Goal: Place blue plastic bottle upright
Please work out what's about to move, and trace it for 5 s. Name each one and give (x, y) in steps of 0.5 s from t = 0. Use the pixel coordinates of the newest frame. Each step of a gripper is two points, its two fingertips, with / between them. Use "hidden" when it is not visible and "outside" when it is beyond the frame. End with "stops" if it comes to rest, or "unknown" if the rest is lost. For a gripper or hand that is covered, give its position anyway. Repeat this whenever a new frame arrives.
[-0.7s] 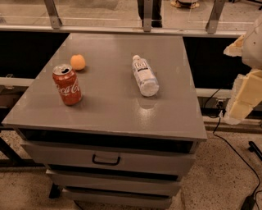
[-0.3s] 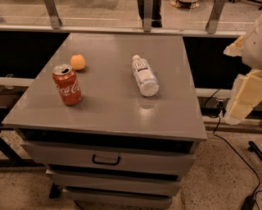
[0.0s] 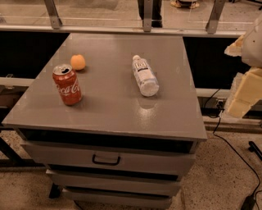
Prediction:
robot gripper with yellow fingers: (227, 118)/(226, 52) (209, 104)/(219, 50) (191, 92)/(212, 48) (174, 81)/(206, 45) (157, 71)/(200, 43) (143, 70)/(188, 46) (126, 73)/(173, 51) (122, 73)/(169, 56) (117, 73)/(165, 62) (119, 76)/(164, 66) (124, 80)/(161, 71)

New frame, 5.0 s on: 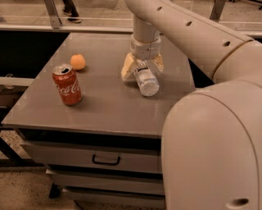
clear plastic bottle with blue label: (146, 76) (147, 72) (149, 67) (150, 59) (149, 48) (148, 45) (147, 49) (152, 52) (158, 52) (164, 52) (164, 54)
robot gripper with yellow fingers: (124, 80)/(161, 71) (129, 75)/(159, 66) (133, 71)/(157, 61) (136, 63)/(154, 53) (136, 53)/(152, 43) (136, 53)/(151, 42) (135, 57)/(150, 45) (140, 57)/(156, 48) (146, 55)/(164, 48) (152, 53)/(172, 48) (151, 55)/(173, 50)

